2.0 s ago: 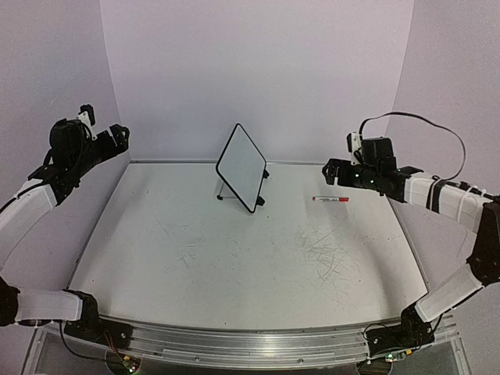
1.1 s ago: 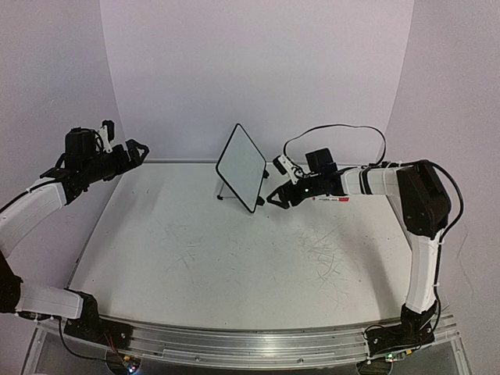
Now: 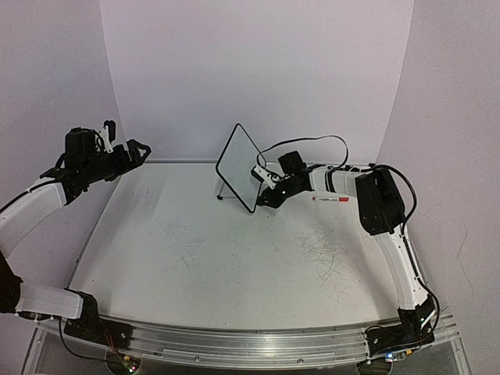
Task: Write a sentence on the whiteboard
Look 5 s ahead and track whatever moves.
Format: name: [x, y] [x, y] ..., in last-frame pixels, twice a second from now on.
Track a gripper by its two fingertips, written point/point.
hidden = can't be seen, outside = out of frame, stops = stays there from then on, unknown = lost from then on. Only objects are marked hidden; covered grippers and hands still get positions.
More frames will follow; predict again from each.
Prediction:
black-framed whiteboard: [242, 167] [246, 172] [256, 188] [259, 206] [259, 218] [259, 218] [259, 218] [260, 219] [264, 221] stops
left gripper: [151, 149]/[148, 147] [152, 151]/[150, 149] [159, 160]/[156, 157] [164, 162]/[162, 160] [170, 164]/[167, 162] [166, 162]/[164, 159] [166, 162]/[164, 160] [167, 161]/[165, 159] [172, 162]/[170, 160] stops
right gripper: [257, 204]/[259, 200] [257, 211]/[260, 207] [256, 234]/[259, 230] [250, 256]/[254, 253] [254, 267]/[260, 264] [285, 248]/[290, 244] [292, 242]/[296, 238] [292, 243]/[296, 239] [296, 251]/[300, 247] [308, 244]/[314, 243] [340, 196]/[354, 204]

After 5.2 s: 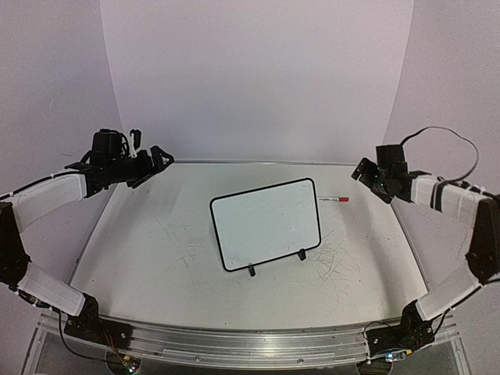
white marker: [329, 199] [329, 199] [332, 201] [336, 203] [343, 209] [349, 202] [325, 179] [292, 199] [284, 205] [284, 205] [276, 188]
red marker cap: [344, 199] [344, 199] hidden hidden hidden hidden [314, 159] [274, 182] [266, 191] [266, 191] [256, 176]
left gripper: [173, 159]/[172, 157] [165, 156]/[162, 154] [165, 158]/[163, 155] [166, 159]/[164, 157] [167, 160]/[165, 158] [184, 158]/[182, 156] [233, 164]/[232, 160] [271, 188]/[270, 183] [274, 192]/[274, 188] [273, 191]/[273, 188] [263, 177]/[263, 173]
right gripper: [352, 177]/[370, 188] [330, 173]/[358, 196] [332, 184]/[352, 200] [335, 196]/[345, 204] [341, 207]/[346, 210] [346, 197]/[350, 197] [318, 171]/[320, 168] [281, 192]/[284, 188] [273, 200]/[276, 196] [272, 201]/[276, 194] [275, 188]/[292, 177]

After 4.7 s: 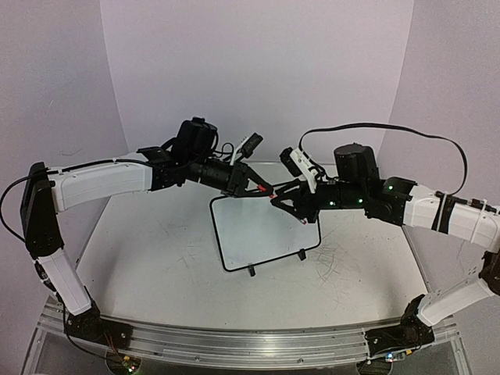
white marker: [284, 205] [270, 172] [264, 145] [264, 142] [265, 141] [264, 139] [278, 140] [294, 142] [311, 144] [349, 148] [352, 152]
red marker cap: [266, 191] [247, 164] [237, 141] [237, 138] [239, 138] [238, 136] [230, 135] [220, 134] [210, 133] hidden hidden
left gripper: [273, 191]/[273, 188] [255, 165]/[254, 160] [244, 141]/[243, 136] [245, 138]/[244, 134] [248, 138]/[246, 134] [247, 136]/[245, 132] [238, 135]/[237, 130] [228, 133]/[226, 129] [218, 131]/[216, 127] [185, 159]/[184, 156] [178, 230]/[177, 226]
right gripper: [270, 202]/[277, 191] [280, 175]/[305, 165] [274, 145]/[276, 141] [258, 145]/[262, 138] [262, 137]/[264, 132] [262, 139]/[261, 133] [276, 141]/[276, 135] [292, 143]/[292, 138] [308, 144]/[309, 140] [345, 148]/[348, 144] [348, 152]/[349, 149]

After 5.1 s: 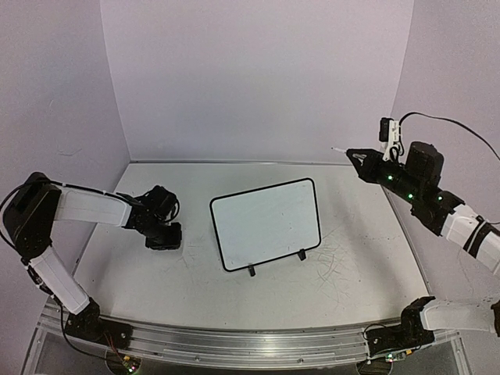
white marker: [350, 153] [348, 154] [346, 155] [345, 160] [353, 159] [355, 168] [309, 178] [250, 194] [245, 197] [239, 200] [236, 203]
left gripper: [177, 246]/[177, 242] [179, 247]/[178, 242] [177, 246]/[180, 242] [172, 200]/[170, 194] [201, 198]/[199, 195] [205, 201]/[203, 197] [208, 206]/[207, 202] [212, 210]/[211, 206] [214, 212]/[213, 208] stops
right gripper: [346, 153]/[348, 150] [344, 154]/[346, 151] [342, 155]/[345, 151] [341, 160]/[343, 156] [350, 159]/[352, 155] [351, 168]/[354, 164] [305, 179]/[307, 175] [243, 194]/[245, 190] [238, 198]/[240, 194] [233, 202]/[235, 198] [229, 204]/[231, 201]

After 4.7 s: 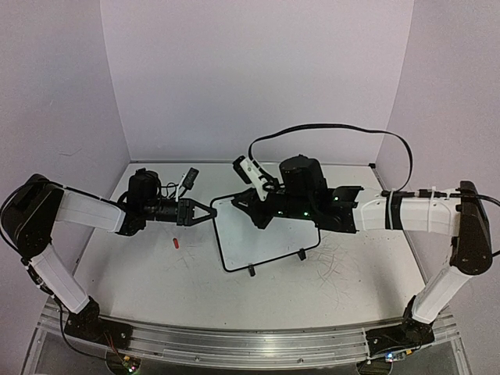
white marker: [237, 202] [235, 204] [234, 203] [234, 202] [234, 203] [234, 204] [234, 205] [234, 209] [234, 215] stops
right gripper: [231, 203]/[233, 199] [228, 205]/[230, 202] [227, 203]/[228, 200] [227, 204]/[228, 201] [227, 204]/[229, 201] [227, 205]/[228, 202] [227, 206]/[228, 203] [227, 210]/[228, 207] [227, 216]/[228, 213] stops

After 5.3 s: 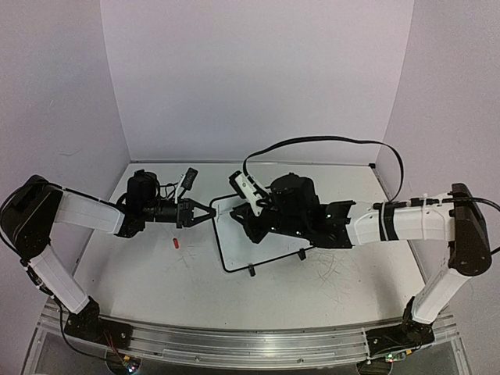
white marker: [237, 213] [236, 213] [235, 213] [235, 214] [238, 213] [241, 208] [242, 202] [241, 205] [241, 205] [241, 206] [241, 211]
right gripper: [230, 215]/[231, 212] [229, 215]/[231, 212] [228, 215]/[230, 212] [228, 216]/[230, 213] [231, 214]/[233, 211] [234, 209]/[236, 206] [235, 203]/[237, 199] [234, 205]/[235, 202] [234, 205]/[235, 202] [234, 207]/[235, 204] [234, 212]/[236, 209]

